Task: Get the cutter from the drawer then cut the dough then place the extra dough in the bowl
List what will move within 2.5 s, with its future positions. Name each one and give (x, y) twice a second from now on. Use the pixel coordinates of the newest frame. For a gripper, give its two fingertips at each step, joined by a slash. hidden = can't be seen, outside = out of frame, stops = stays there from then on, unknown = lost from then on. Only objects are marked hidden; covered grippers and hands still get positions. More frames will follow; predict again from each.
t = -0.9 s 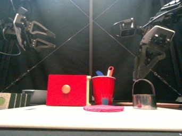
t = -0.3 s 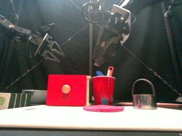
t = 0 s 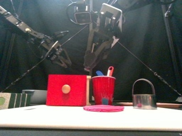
robot's left gripper: (67, 65)/(71, 62) (75, 71)/(79, 70) (76, 75)/(78, 76) (75, 84)/(75, 85) (77, 86)/(77, 86) (77, 86)/(77, 87)
robot's right gripper: (87, 61)/(88, 67) (82, 64)/(81, 69) (72, 74)/(72, 76) (65, 82)/(65, 83) (61, 84)/(62, 85) (62, 87)/(63, 88)

